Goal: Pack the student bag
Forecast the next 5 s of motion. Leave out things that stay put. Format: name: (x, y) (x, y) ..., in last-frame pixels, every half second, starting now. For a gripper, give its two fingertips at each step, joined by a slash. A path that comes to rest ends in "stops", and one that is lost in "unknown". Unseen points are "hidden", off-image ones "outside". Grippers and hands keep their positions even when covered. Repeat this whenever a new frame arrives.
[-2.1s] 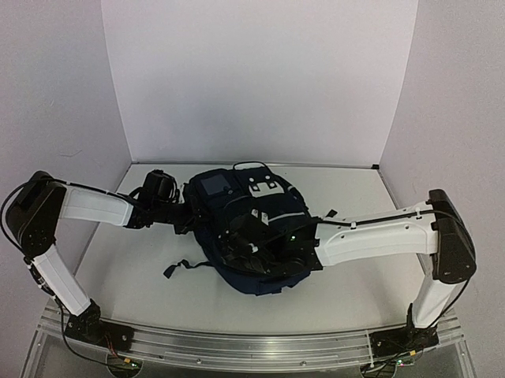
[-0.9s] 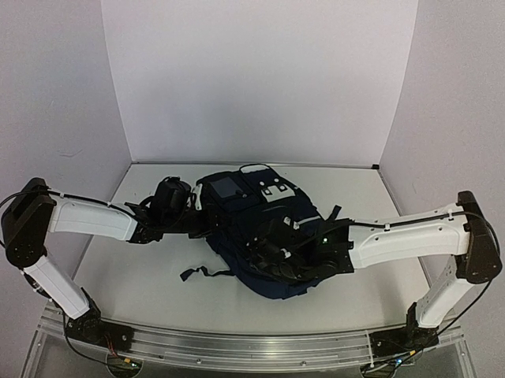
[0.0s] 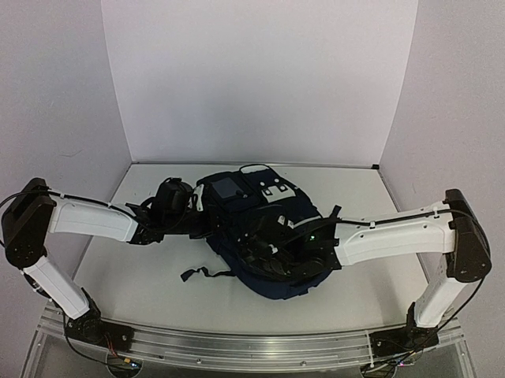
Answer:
navy blue backpack: (264, 232) (263, 232) (259, 231) (252, 228) (242, 223) (237, 220) (237, 220) (237, 220) (236, 219) (234, 217) (232, 217)
left gripper: (223, 222)/(222, 226) (223, 222)/(221, 226) (218, 221)/(217, 225) (208, 214)/(207, 218) (197, 203)/(196, 207) (216, 201)/(208, 210) (251, 207)/(234, 224) (267, 227)/(246, 239) (264, 232)/(245, 242) (259, 233)/(247, 240) (257, 233)/(244, 241)
right gripper: (236, 240)/(238, 250) (235, 248)/(237, 253) (241, 255)/(242, 259) (252, 255)/(254, 259) (266, 243)/(269, 248) (273, 235)/(276, 240) (275, 229)/(277, 235) (275, 229)/(277, 235) (273, 230)/(276, 235) (270, 226)/(272, 232) (267, 225)/(270, 230)

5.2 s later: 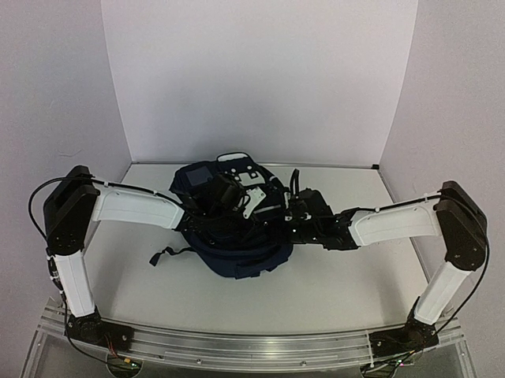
navy blue backpack: (232, 217) (229, 219) (224, 221) (221, 222) (218, 223) (212, 224) (211, 223) (223, 222) (223, 223) (220, 226) (216, 228)
left gripper: (256, 232)/(243, 241) (243, 235)/(235, 241) (232, 238)/(227, 243) (226, 239)/(223, 243) (223, 239)/(219, 243) (218, 239)/(214, 243) (219, 237)/(214, 242) (267, 220)/(255, 234) (275, 216)/(266, 226) (258, 223)/(252, 229) (243, 228)/(237, 232)
right gripper: (267, 224)/(269, 230) (266, 224)/(269, 229) (265, 223)/(267, 228) (267, 222)/(268, 226) (267, 218)/(268, 222) (261, 212)/(263, 215) (262, 207)/(263, 210) (280, 203)/(281, 206) (282, 204)/(283, 207) (277, 207)/(278, 210) (271, 208)/(273, 211)

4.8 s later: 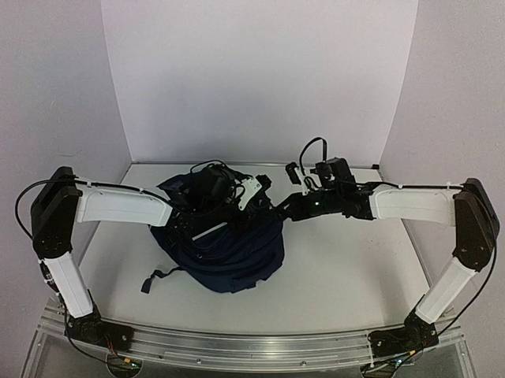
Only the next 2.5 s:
navy blue backpack: (218, 228) (214, 229) (210, 231) (206, 231) stops
left gripper: (245, 228)/(240, 232) (239, 229)/(234, 233) (233, 230)/(227, 234) (232, 228)/(226, 232) (243, 215)/(229, 225) (162, 177)/(155, 188)
right gripper: (273, 209)/(275, 212) (268, 207)/(270, 210) (263, 208)/(264, 211) (261, 206)/(263, 209) (303, 189)/(304, 194) (362, 176)/(364, 186)

